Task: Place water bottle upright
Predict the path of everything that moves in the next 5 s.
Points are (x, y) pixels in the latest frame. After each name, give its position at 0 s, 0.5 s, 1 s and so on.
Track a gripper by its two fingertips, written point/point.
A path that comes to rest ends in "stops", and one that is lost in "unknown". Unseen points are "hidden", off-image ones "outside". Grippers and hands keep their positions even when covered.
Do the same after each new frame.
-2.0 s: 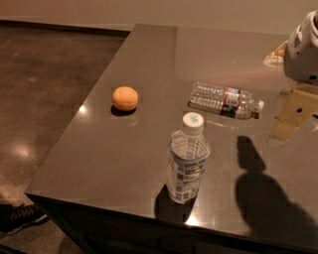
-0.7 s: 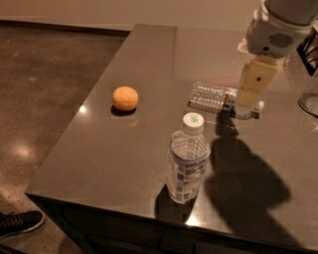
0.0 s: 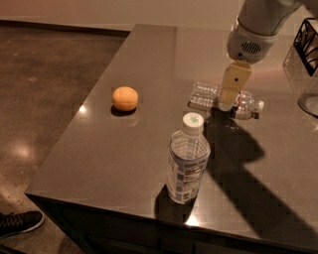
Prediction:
clear water bottle with red-edged label: (225, 100) (225, 100) (225, 100) (225, 100) (225, 100) (226, 98) (228, 96) (226, 83) (225, 73) (229, 69) (238, 62)
robot gripper: (224, 109)/(230, 55) (223, 111)/(230, 59) (224, 114)/(232, 63) (225, 115)/(233, 66) (227, 116)/(234, 70) (228, 110)/(232, 91) (229, 107)/(233, 90) (227, 94)/(231, 77) (227, 86)/(231, 68) (232, 82)/(234, 62) (240, 74)/(239, 52)

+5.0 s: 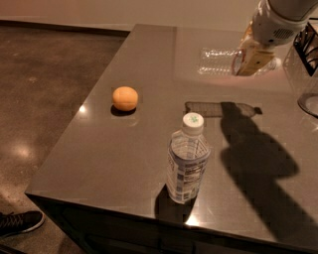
clear water bottle with red-edged label: (238, 62) (241, 56) (243, 56) (241, 55) (237, 55) (238, 54) (242, 52) (243, 46) (244, 41) (240, 38) (235, 41)
robot gripper: (240, 74)/(239, 52) (245, 67)/(241, 45) (250, 65)/(241, 43) (249, 64)/(237, 41) (246, 63)/(232, 41) (247, 62)/(232, 40) (252, 59)/(238, 38) (245, 45)/(245, 41) (238, 31)/(253, 45) (232, 30)/(248, 40) (227, 34)/(244, 40)

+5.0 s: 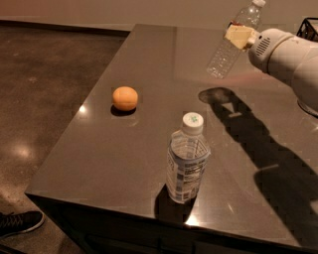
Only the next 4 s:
clear water bottle with red-edged label: (235, 41) (233, 47) (232, 54) (230, 62) (227, 67) (225, 71) (222, 74) (222, 75) (221, 76)
robot gripper: (227, 34)/(244, 40) (225, 42)/(243, 45) (224, 50)/(242, 50) (222, 59)/(241, 57) (219, 65)/(239, 61) (217, 69)/(237, 64) (214, 72)/(236, 66) (213, 74)/(236, 67) (213, 76)/(236, 68)

